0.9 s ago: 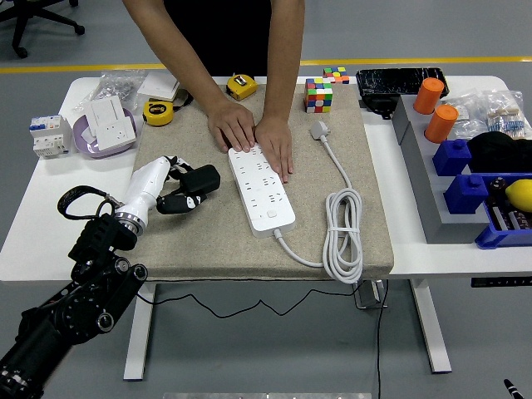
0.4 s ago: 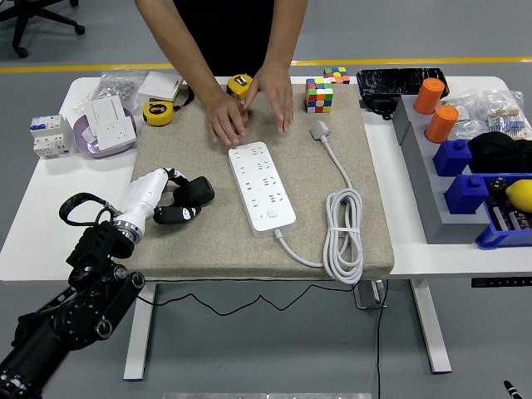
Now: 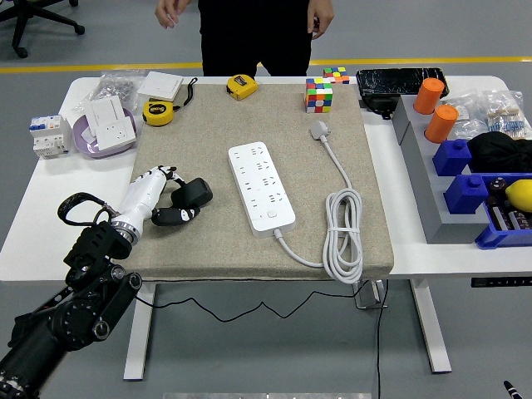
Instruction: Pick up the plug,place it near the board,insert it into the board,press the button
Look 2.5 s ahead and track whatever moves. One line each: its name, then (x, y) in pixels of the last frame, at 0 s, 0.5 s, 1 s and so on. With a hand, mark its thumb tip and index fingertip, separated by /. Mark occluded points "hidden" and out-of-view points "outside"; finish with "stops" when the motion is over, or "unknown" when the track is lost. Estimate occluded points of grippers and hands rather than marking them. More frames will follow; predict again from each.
left robot hand: (198, 211)/(184, 184) (206, 204)/(178, 154) (154, 106)/(146, 89) (11, 105)/(52, 96) (4, 125)/(34, 104) (0, 137)/(22, 108)

